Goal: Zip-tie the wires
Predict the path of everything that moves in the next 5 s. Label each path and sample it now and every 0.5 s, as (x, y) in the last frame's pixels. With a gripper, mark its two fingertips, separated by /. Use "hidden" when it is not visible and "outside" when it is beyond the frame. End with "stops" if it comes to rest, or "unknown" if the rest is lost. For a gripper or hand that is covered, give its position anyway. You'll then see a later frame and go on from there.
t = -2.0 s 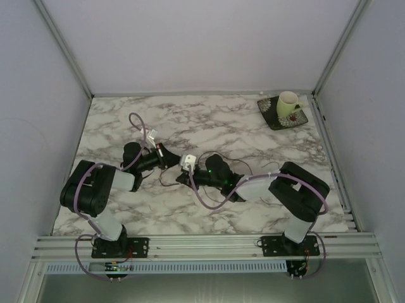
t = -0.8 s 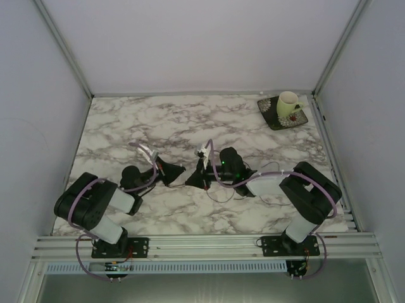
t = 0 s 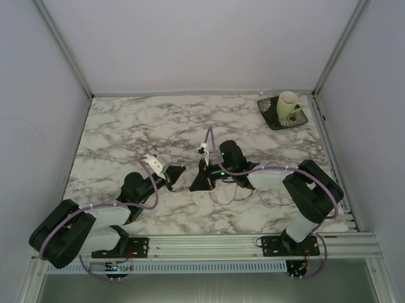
translucent white zip tie: (188, 176) (188, 177) (188, 179) (189, 180) (189, 181) (190, 181) (190, 181) (190, 182) stops

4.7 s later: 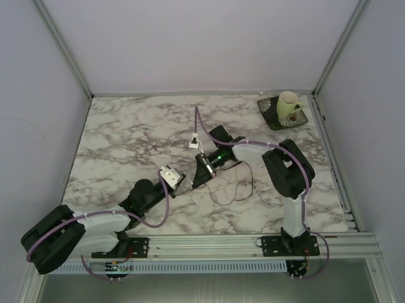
robot's right gripper: (193, 187)/(193, 187) (191, 184)/(191, 184) (190, 183)/(190, 183) (189, 182)/(189, 182) (187, 180)/(187, 180) (190, 181)/(190, 180) (194, 167)/(198, 163) (184, 167)/(190, 163) (183, 171)/(187, 167) (184, 173)/(186, 171) (184, 177)/(186, 175)

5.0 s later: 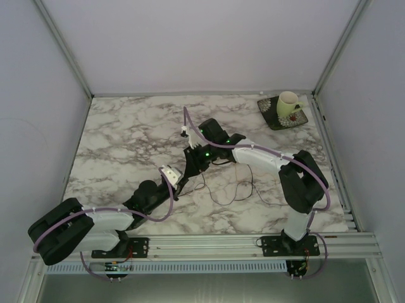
translucent white zip tie: (192, 185) (192, 185) (192, 184) (191, 181) (190, 178) (190, 177) stops
robot's left gripper: (189, 178)/(189, 178) (189, 179)/(190, 179) (188, 177)/(190, 179) (180, 172)/(189, 178) (161, 161)/(171, 161) (174, 170)/(179, 166) (182, 171)/(186, 168) (186, 168)/(188, 166) (183, 163)/(186, 161) (184, 164)/(188, 161) (187, 165)/(189, 164)
robot's right gripper: (184, 177)/(186, 175) (184, 178)/(186, 176) (186, 177)/(186, 176) (188, 173)/(189, 173) (191, 172)/(191, 171) stops

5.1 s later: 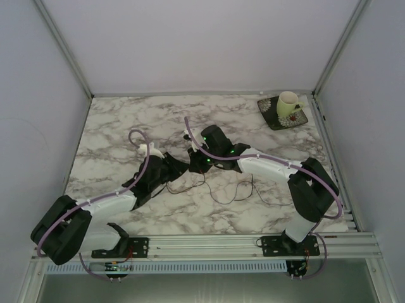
translucent white zip tie: (192, 175) (192, 174) (188, 169) (185, 165) (184, 165) (185, 171) stops
robot's left gripper: (187, 166)/(189, 164) (188, 164)/(188, 164) (181, 149)/(181, 149) (177, 144)/(177, 144) (176, 142)/(176, 141) (172, 131)/(172, 131) (156, 140)/(164, 134) (154, 173)/(160, 168) (164, 187)/(169, 183) (163, 191)/(168, 187) (165, 189)/(168, 186)
robot's right gripper: (189, 170)/(190, 170) (189, 171)/(190, 170) (187, 171)/(187, 171) (185, 175)/(186, 174) (186, 179)/(186, 179) (189, 191)/(190, 190) (192, 187)/(193, 187) stops

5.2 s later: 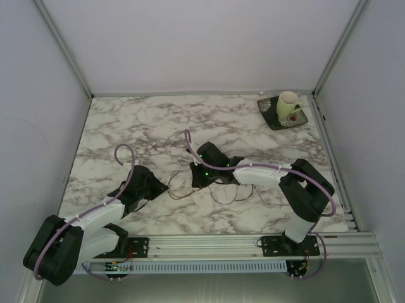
robot's left gripper: (165, 189)/(167, 187) (166, 182)/(168, 180) (165, 185)/(168, 182) (164, 187)/(168, 184) (166, 186)/(167, 185) (166, 183)/(166, 183) (166, 181)/(166, 181) (156, 185)/(167, 178) (163, 183)/(169, 179) (165, 189)/(171, 185) (164, 189)/(172, 183)

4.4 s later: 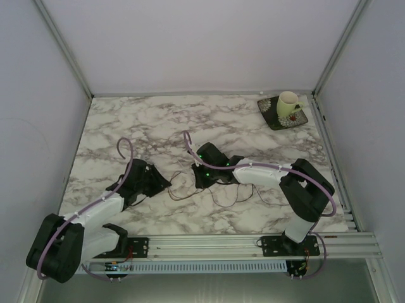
robot's left gripper: (164, 188)/(171, 184) (166, 189)/(173, 184) (168, 188)/(173, 185) (169, 190)/(174, 188) (171, 188)/(175, 186) (175, 182)/(175, 182) (173, 176)/(173, 176) (166, 174)/(166, 174) (161, 177)/(161, 177) (158, 184)/(158, 184) (156, 177)/(156, 177)

